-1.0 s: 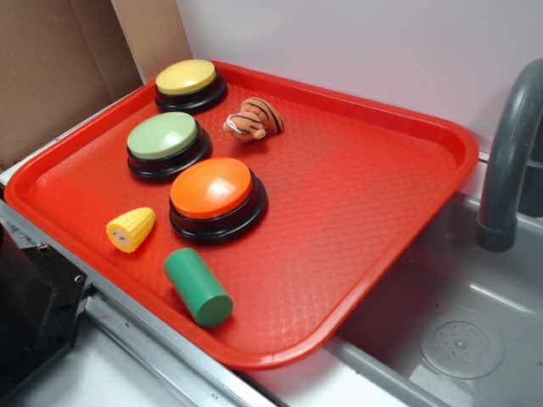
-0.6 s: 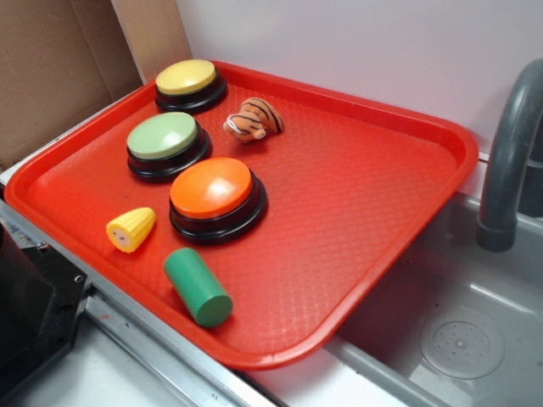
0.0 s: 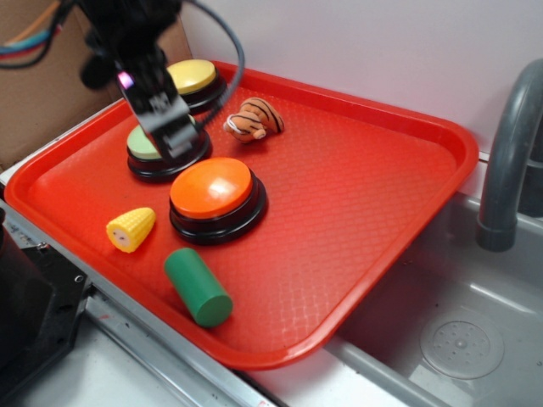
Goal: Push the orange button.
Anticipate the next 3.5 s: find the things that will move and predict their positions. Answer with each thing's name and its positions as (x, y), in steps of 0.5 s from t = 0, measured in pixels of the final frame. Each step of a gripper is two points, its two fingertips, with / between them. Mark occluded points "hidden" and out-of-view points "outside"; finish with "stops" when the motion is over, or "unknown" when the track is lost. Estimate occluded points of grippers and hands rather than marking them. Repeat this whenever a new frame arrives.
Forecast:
robot's right gripper: (146, 93)/(178, 133) (186, 154)/(210, 192) (193, 164)/(217, 202) (212, 172)/(237, 207) (165, 126)/(192, 160) (136, 116)/(166, 150) (142, 85)/(172, 117) (145, 71)/(175, 102)

